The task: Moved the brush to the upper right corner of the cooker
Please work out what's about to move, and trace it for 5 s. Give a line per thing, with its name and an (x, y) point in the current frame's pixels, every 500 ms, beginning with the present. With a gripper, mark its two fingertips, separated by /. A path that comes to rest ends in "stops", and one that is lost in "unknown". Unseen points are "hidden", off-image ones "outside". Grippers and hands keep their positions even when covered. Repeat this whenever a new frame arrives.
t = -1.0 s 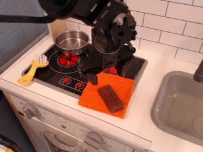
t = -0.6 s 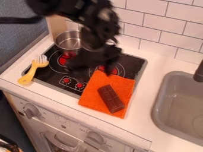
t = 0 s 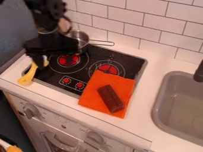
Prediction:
yellow dish brush: (34, 69) (34, 69) (34, 69) (29, 72) (28, 71) (28, 71) (35, 65) (60, 56) (102, 50) (124, 62) (130, 64)
black robot gripper: (41, 69)/(69, 65) (31, 58)/(55, 56) (26, 60)/(49, 59) (24, 68)/(46, 67) (26, 68)/(43, 67) (27, 68)/(43, 67) (34, 62)/(50, 61) (59, 53)/(76, 52) (101, 44)/(119, 45) (124, 59)/(141, 61) (128, 62)/(147, 64)

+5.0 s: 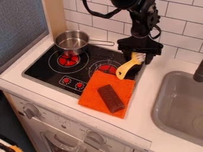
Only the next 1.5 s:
yellow dish brush: (130, 64) (126, 65) (123, 63) (124, 63)
black robot gripper: (128, 62)/(147, 64) (119, 61)/(142, 64) (113, 53)/(137, 55) (109, 38)/(134, 38)

